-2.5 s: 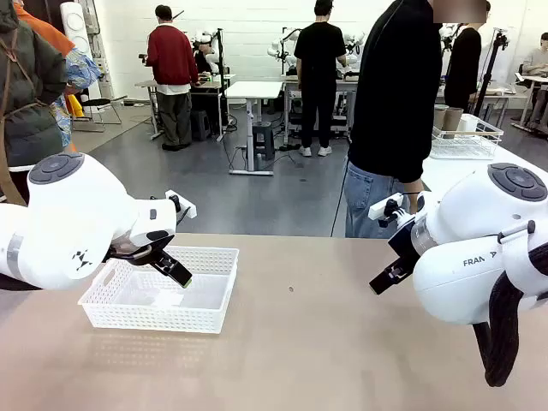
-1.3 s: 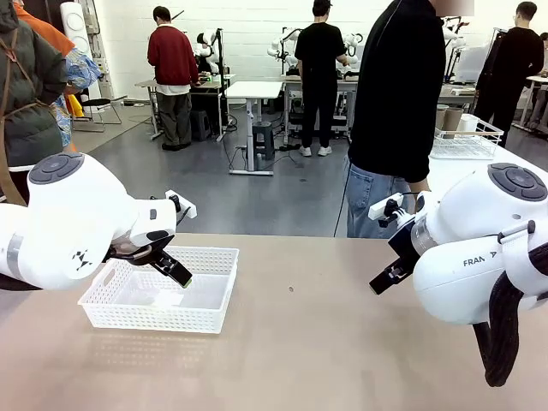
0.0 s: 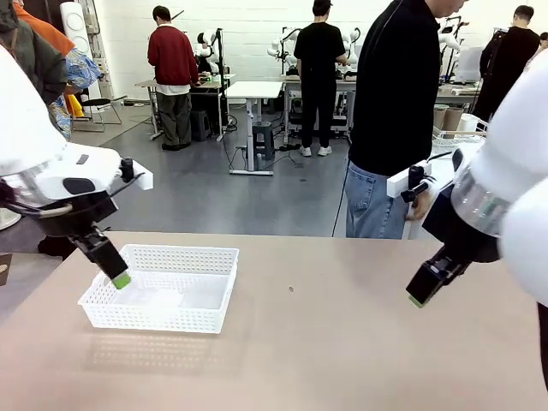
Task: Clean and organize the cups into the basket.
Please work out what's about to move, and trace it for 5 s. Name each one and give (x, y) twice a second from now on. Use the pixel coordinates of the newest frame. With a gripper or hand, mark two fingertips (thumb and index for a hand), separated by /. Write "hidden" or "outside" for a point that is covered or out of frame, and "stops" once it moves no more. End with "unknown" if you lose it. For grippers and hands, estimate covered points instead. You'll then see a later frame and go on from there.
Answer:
brown cup: (439, 119) (439, 119) hidden (453, 98) hidden hidden hidden hidden hidden (454, 102) (475, 120)
blue cloth: hidden hidden (505, 184) (503, 160) (484, 133) (472, 114) (470, 125) (463, 124) (462, 133) (462, 142) (454, 149)
hand on the left: outside outside outside (456, 92)/(453, 80) outside (503, 101)/(513, 109) outside (457, 93)/(463, 96) (453, 93)/(459, 98) (449, 93)/(456, 100) (458, 102)/(466, 106)
hand on the right: (424, 212)/(408, 218) outside (510, 177)/(507, 184) (523, 133)/(526, 142) (494, 94)/(504, 102) (474, 80)/(493, 86) (476, 86)/(490, 90) (488, 87)/(496, 91) (486, 90)/(491, 96) (485, 92)/(486, 101) (496, 102)/(503, 111)
robot's left gripper: (127, 284)/(103, 258) (124, 284)/(101, 260) (64, 247)/(69, 254) outside/(9, 255) outside outside stops
robot's right gripper: (453, 271)/(416, 299) (456, 272)/(418, 300) (496, 239)/(470, 225) outside outside outside outside stops

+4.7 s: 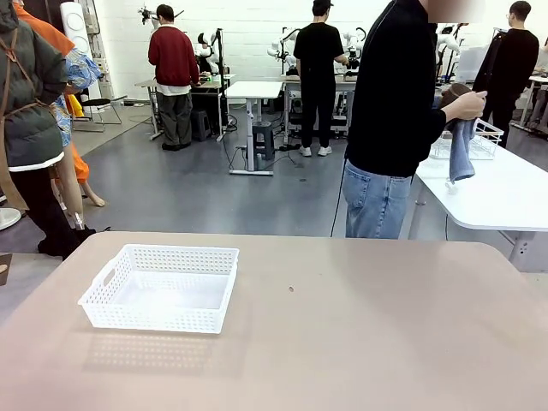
brown cup: (454, 102) (485, 137) (453, 215) (415, 285) stops
blue cloth: (462, 146) (453, 150) (451, 151) (449, 152) (444, 148) (435, 142) (428, 140) (431, 141) (433, 142) (435, 143) (439, 144)
hand on the left: (447, 93)/(455, 101) (466, 105)/(473, 110) (467, 110)/(474, 115) (465, 114)/(471, 118) (458, 110)/(464, 113) (445, 104)/(451, 106) (435, 102)/(442, 102) (441, 104)/(450, 104) (448, 105)/(458, 106) (454, 106)/(465, 107) (458, 107)/(469, 108)
hand on the right: (485, 93)/(484, 103) (506, 124)/(516, 126) (476, 193)/(479, 202) (443, 253)/(434, 270) (455, 219)/(442, 225) (458, 124)/(458, 134) (439, 111)/(443, 117) (444, 112)/(448, 118) (450, 112)/(454, 120) (456, 113)/(459, 120) (460, 113)/(464, 120)
robot's left gripper: outside outside outside outside outside outside (2, 248)/outside (71, 238)/(35, 232) (103, 275)/(65, 270) stops
robot's right gripper: outside outside outside outside outside outside outside outside outside outside (497, 266)/(528, 297)

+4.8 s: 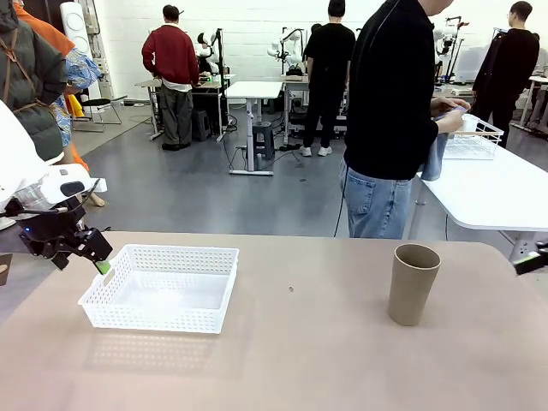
blue cloth: (437, 144) (442, 145) (448, 147) (453, 146) (466, 134) (476, 116) (472, 120) (469, 122) stops
hand on the left: (458, 107)/(469, 108) outside outside outside (459, 100)/(471, 93) outside outside outside outside outside outside
hand on the right: (459, 113)/(462, 121) (461, 112)/(466, 119) (464, 111)/(470, 118) (470, 115)/(475, 122) (474, 106)/(475, 113) (467, 87)/(475, 95) (464, 92)/(471, 99) (462, 94)/(468, 103) (462, 93)/(469, 104) stops
robot's left gripper: (103, 271)/(66, 267) (103, 271)/(66, 267) (103, 271)/(66, 267) (104, 274)/(67, 270) (106, 285)/(69, 282) (107, 297)/(71, 293) (110, 297)/(75, 293) (110, 298)/(75, 293) (110, 298)/(75, 293) (112, 300)/(77, 294) (108, 301)/(84, 297)
robot's right gripper: (520, 273)/outside (481, 264)/(504, 289) (477, 263)/(497, 286) (469, 261)/(490, 283) (460, 267)/(483, 290) (442, 279)/(465, 301) (423, 281)/(446, 303) (415, 279)/(435, 301) (407, 282)/(428, 304) (388, 288)/(410, 310) (385, 298)/(391, 304)

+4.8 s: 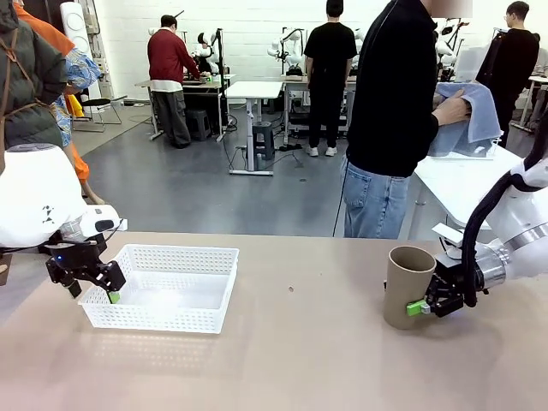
white plastic basket: (163, 289) (163, 289) (162, 290) (166, 291) (202, 289) (249, 292) (280, 294) (287, 295) stops
brown cup: (408, 287) (407, 286) (407, 286) (411, 278) (431, 238) (452, 204) (448, 193) (426, 185) (387, 197) (365, 229) (364, 241)
robot's left gripper: (111, 302)/(81, 298) (100, 301)/(95, 300) (99, 304)/(92, 303) (97, 302)/(96, 302) (141, 304)/(139, 304) (180, 302)/(178, 302) (221, 301)/(219, 301) stops
robot's right gripper: (385, 290)/(403, 308) (384, 292)/(400, 309) (389, 297)/(394, 303) (387, 285)/(405, 307) (405, 233)/(420, 258) (423, 200)/(439, 227) (423, 199)/(438, 226) (419, 199)/(433, 225) (370, 191)/(373, 213) (369, 253)/(370, 270) (368, 251)/(370, 268)

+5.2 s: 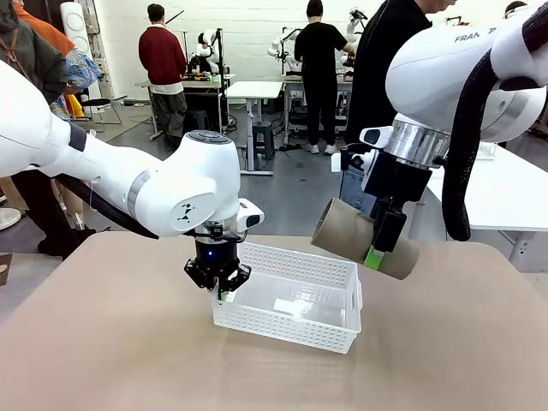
brown cup: (364, 239) (336, 246) (330, 259) (316, 275) (316, 289) (311, 306) (311, 314) stops
brown cup: hidden hidden hidden hidden hidden hidden hidden (444, 103) (445, 113) (443, 149) (434, 212)
blue cloth: hidden hidden hidden (458, 137) (445, 139) (442, 137) (441, 135) (456, 133) (461, 134) (459, 137) (458, 140)
hand on the right: outside outside outside outside outside (457, 97)/(464, 103) outside (475, 103)/(481, 112) (471, 104)/(478, 112) (464, 128)/(468, 137) (454, 185)/(451, 200)
robot's right gripper: (367, 251)/(369, 268) (339, 253)/(343, 275) (329, 267)/(335, 288) (315, 281)/(321, 301) (316, 297)/(321, 315) (310, 305)/(318, 324) (312, 298)/(322, 318) (362, 246)/(378, 271) (432, 235)/(465, 266) (475, 260)/(504, 292) (492, 272)/(518, 303)

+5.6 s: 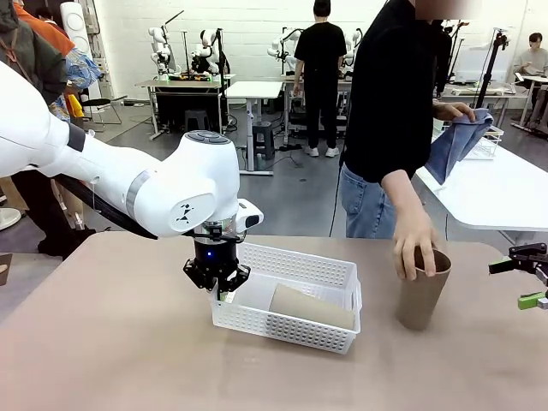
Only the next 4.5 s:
brown cup: (423, 289) (421, 289) (421, 289) (421, 289) (421, 289) (421, 289) (420, 290) (427, 277) (438, 253) (450, 230)
blue cloth: (456, 144) (454, 141) (446, 131) (444, 131) (446, 130) (457, 128) (458, 130) (457, 132) (455, 133) (453, 135)
hand on the left: (462, 115)/(474, 120) (459, 112)/(470, 116) (452, 103)/(462, 104) (451, 101)/(460, 102) (454, 100)/(463, 100) (465, 99)/(476, 96) (466, 102)/(477, 100) (461, 104)/(472, 103) (456, 103)/(466, 102) (450, 101)/(459, 100)
hand on the right: (443, 253)/(431, 275) (478, 212)/(472, 234) (457, 107)/(459, 115) (455, 105)/(458, 111) (459, 105)/(462, 110) (476, 106)/(479, 113) (473, 105)/(479, 115) (467, 103)/(473, 114) (465, 99)/(468, 109) (464, 96)/(463, 105)
robot's right gripper: (490, 271)/(517, 302) (490, 271)/(517, 302) (490, 271)/(516, 302) (466, 266)/(488, 296) (446, 275)/(462, 301) (429, 285)/(445, 309) (410, 287)/(427, 311) (406, 295)/(411, 301) (408, 284)/(426, 305) (428, 234)/(446, 257)

